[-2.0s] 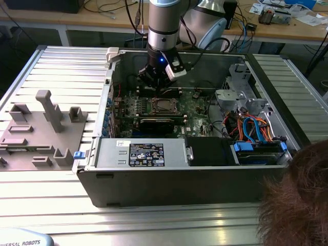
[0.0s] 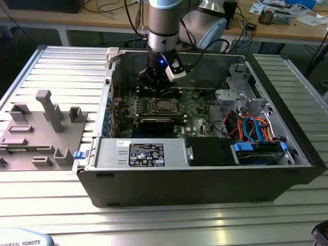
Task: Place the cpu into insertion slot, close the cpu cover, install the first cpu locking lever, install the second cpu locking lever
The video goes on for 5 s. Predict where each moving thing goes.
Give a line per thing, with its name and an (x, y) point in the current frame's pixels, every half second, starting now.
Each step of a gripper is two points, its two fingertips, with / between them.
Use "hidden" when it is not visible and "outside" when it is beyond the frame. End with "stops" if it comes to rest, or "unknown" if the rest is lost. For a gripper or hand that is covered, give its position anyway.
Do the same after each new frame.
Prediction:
gripper: (157, 97)/(157, 97) (157, 96)/(157, 96) (159, 97)/(159, 97) (162, 97)/(162, 97) (165, 98)/(164, 98) (167, 99)/(166, 99) stops

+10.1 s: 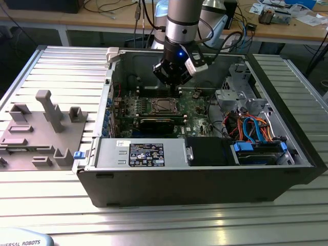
gripper: (171, 94)/(171, 94) (172, 94)/(171, 94) (172, 95)/(172, 95) (172, 97)/(172, 97) (172, 100)/(172, 100) (173, 102)/(172, 102) (173, 104)/(173, 104) (173, 107)/(173, 107) (174, 108)/(173, 108) (174, 110)/(174, 110) (174, 112)/(174, 112)

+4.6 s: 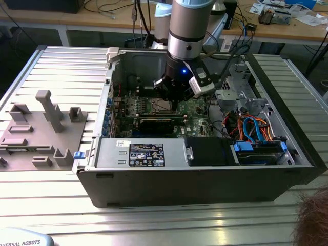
gripper: (174, 110)/(174, 110) (174, 112)/(174, 112) (174, 114)/(174, 114) (174, 111)/(174, 111) (174, 110)/(173, 110) (173, 111)/(173, 111) (172, 110)/(172, 110) (170, 110)/(170, 110) (166, 109)/(166, 109) (164, 109)/(164, 109) (160, 111)/(159, 111)

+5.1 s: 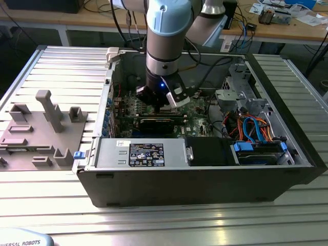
gripper: (159, 111)/(158, 111) (154, 112)/(153, 112) (151, 113)/(150, 113) (150, 113)/(150, 113) (149, 112)/(149, 112) (149, 113)/(149, 113) (149, 113)/(149, 113) (158, 111)/(158, 111) (163, 110)/(163, 110) (165, 108)/(165, 108) (167, 105)/(167, 105)

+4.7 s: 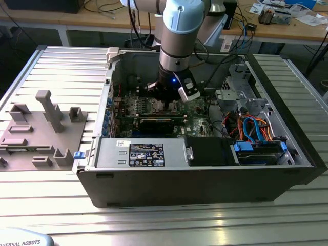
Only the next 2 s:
gripper: (166, 107)/(166, 107) (167, 105)/(167, 105) (168, 106)/(168, 106) (169, 105)/(168, 105) (169, 100)/(169, 100)

